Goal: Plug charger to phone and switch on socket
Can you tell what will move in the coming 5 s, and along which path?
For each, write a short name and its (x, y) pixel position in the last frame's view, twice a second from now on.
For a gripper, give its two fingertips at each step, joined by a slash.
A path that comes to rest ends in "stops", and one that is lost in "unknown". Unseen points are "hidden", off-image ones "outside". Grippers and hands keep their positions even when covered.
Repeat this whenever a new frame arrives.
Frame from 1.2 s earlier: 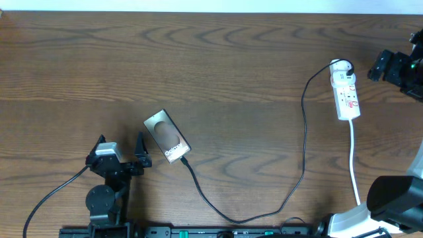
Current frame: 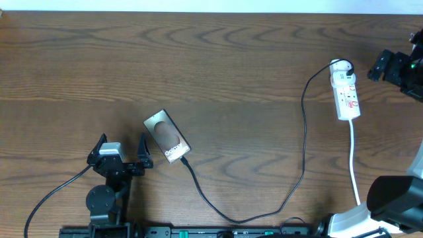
robot's right gripper: (371, 74)/(407, 91) (371, 74)/(407, 91) (381, 52)/(419, 70) (341, 58)/(381, 65) (326, 103)/(365, 103) (316, 128)/(355, 127) (311, 135)/(347, 135) (317, 134)/(353, 137) stops

